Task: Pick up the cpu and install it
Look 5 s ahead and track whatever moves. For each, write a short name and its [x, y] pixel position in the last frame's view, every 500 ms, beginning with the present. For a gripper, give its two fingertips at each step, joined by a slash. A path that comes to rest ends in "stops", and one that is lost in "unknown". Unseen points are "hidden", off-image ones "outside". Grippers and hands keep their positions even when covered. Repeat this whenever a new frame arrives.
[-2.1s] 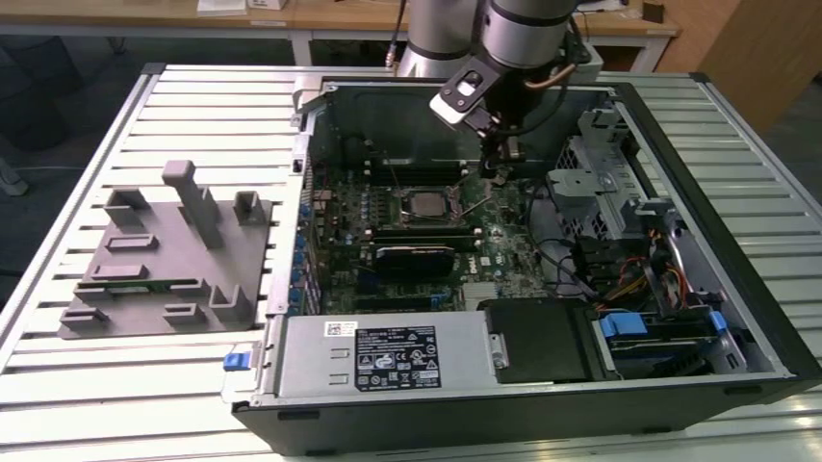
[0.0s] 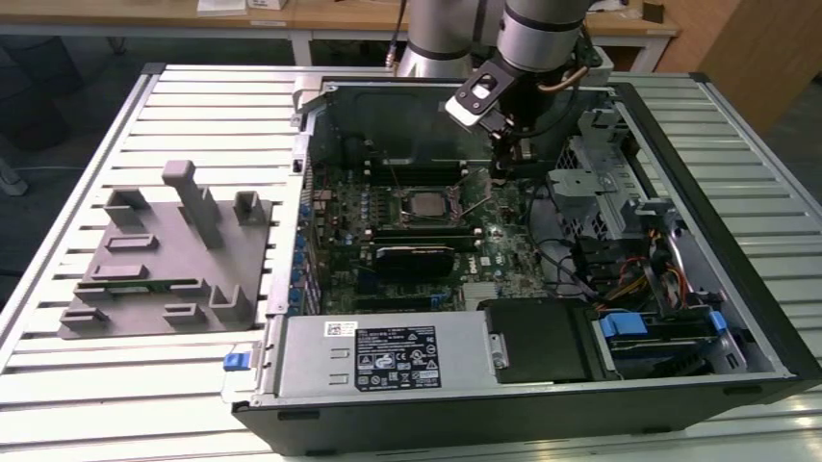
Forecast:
metal CPU socket lever: [473, 208] [473, 208] [473, 208] [473, 208] [472, 208] [471, 207] [470, 206] [469, 204] [465, 199] [457, 190] [456, 188]
gripper: [496, 182]/[496, 181] [498, 182]/[497, 182] [499, 183]/[499, 183] [498, 185]/[498, 185] [496, 186]/[496, 185] [493, 185]/[493, 185] [490, 185]/[490, 184] [486, 185]/[486, 184] [482, 185]/[482, 184] stops

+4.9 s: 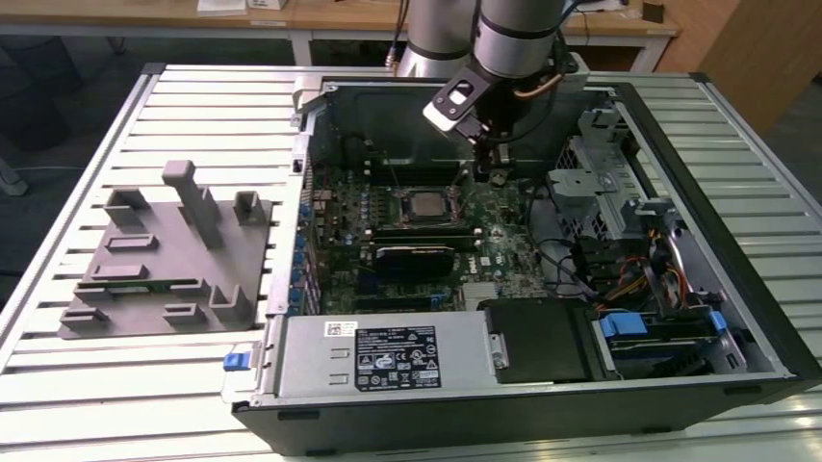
metal CPU socket lever: [456, 189] [455, 188] [454, 187] [453, 187] [449, 188] [445, 189] [444, 190] [443, 191] stops
gripper: [478, 185]/[478, 185] [476, 185]/[476, 185] [473, 185]/[472, 185] [470, 185]/[470, 185] [465, 185]/[465, 185] [458, 185]/[458, 185] [452, 185]/[452, 185] [446, 186]/[446, 186] [439, 187]/[439, 187] [433, 189]/[433, 188] [432, 190]/[432, 189]

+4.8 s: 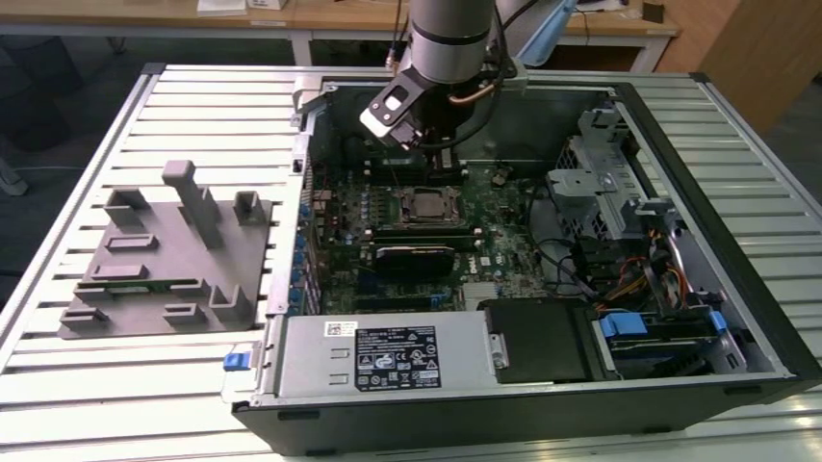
metal CPU socket lever: [439, 195] [439, 195] [438, 196] [437, 198] [436, 198] [436, 200] [434, 202] [433, 204] [432, 206] stops
gripper: [432, 190]/[432, 189] [431, 190]/[431, 189] [430, 191]/[430, 191] [429, 193]/[429, 193] [429, 194]/[428, 194] [427, 196]/[427, 195] [424, 197]/[424, 197] [421, 199]/[421, 198] [419, 201]/[419, 200] [415, 202]/[415, 202] [413, 204]/[413, 204]

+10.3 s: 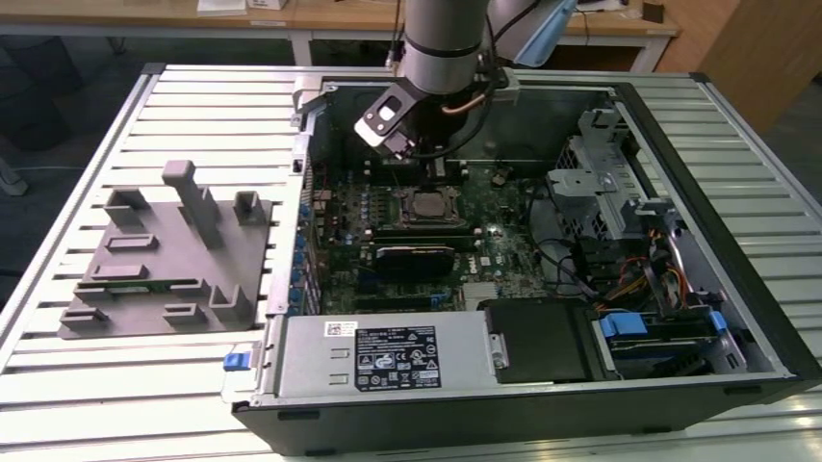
gripper: [427, 196]/[426, 196] [427, 189]/[427, 189] [428, 183]/[428, 183] stops

